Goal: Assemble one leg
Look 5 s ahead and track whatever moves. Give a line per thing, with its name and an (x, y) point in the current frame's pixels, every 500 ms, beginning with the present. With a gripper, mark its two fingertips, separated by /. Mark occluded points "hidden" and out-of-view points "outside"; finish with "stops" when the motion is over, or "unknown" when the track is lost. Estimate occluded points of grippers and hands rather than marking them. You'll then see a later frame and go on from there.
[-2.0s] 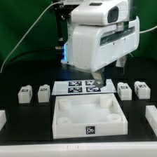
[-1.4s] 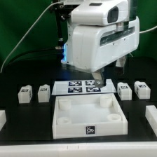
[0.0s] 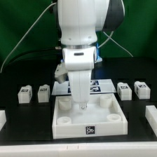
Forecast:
white square tabletop: (89, 117) (89, 117) (87, 118) (85, 119) (91, 121) (107, 124) (118, 127) stops
gripper: (83, 107)/(83, 96) (83, 110)/(83, 99) (83, 107)/(83, 103) (83, 105)/(83, 104) (83, 105)/(83, 104) (104, 110)/(104, 109) (111, 114)/(111, 113) (111, 114)/(110, 112) (111, 119)/(109, 108) (111, 120)/(108, 108) (113, 108)/(113, 97)

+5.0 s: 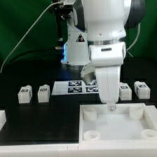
white table leg with tags: (142, 90) (142, 90) (142, 90) (142, 90) (142, 90) (142, 90) (142, 90) (143, 90) (146, 89) (146, 89) (149, 78)
gripper: (113, 108)/(113, 97) (137, 90)/(150, 82) (136, 89)/outside (140, 87)/outside (140, 85)/outside (136, 87)/outside (137, 89)/outside (139, 91)/outside (143, 91)/(153, 91) (143, 91)/(153, 91) (145, 78)/(156, 77)

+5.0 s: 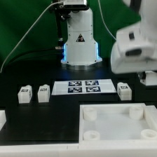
white table leg with tags: (149, 78) (150, 67) (155, 65) (156, 81) (156, 90) (154, 98) (150, 108) (149, 115) (149, 118) (149, 118) (147, 117)
gripper: (145, 78)/(156, 77) (147, 63)/outside (152, 54)/outside outside (154, 78)/outside (153, 79)/outside (138, 99)/(154, 97) (144, 101)/outside (142, 106)/outside (136, 108)/outside (132, 109)/outside

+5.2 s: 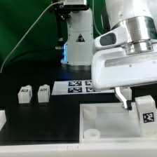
white table leg with tags: (147, 117) (147, 117) (147, 117) (147, 117) (147, 117) (147, 117) (147, 118) (149, 118) (151, 118) (153, 118) (151, 119)
gripper: (132, 109)/outside (136, 107)/outside (137, 109)/outside (132, 113)/outside (139, 112)/(155, 110) (142, 110)/outside (149, 111)/(156, 116) (142, 109)/outside (137, 108)/outside (144, 112)/outside (145, 111)/outside

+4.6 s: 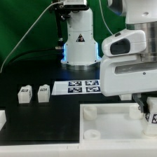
white table leg with tags: (153, 118) (151, 119) (149, 119) (149, 119) (149, 119) (148, 119) (148, 119) (149, 120) (150, 121) stops
gripper: (144, 112)/outside (145, 111)/outside (149, 111)/outside (141, 111)/outside (128, 116)/outside (135, 116)/outside (141, 113)/outside (143, 111)/(154, 116) (151, 108)/(154, 116) (138, 109)/outside (130, 114)/outside

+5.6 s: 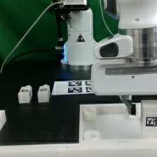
white square tabletop: (118, 128) (118, 128) (118, 128) (118, 128) (118, 128) (118, 128) (118, 128) (118, 126) (116, 123) (116, 126) (116, 128)
gripper: (136, 114)/outside (144, 113)/outside (156, 114)/(156, 121) (154, 112)/(156, 123) (142, 112)/outside (131, 114)/outside (140, 113)/outside (145, 112)/(155, 118) (147, 110)/(145, 117) (148, 108)/(146, 119) (156, 94)/(156, 110)

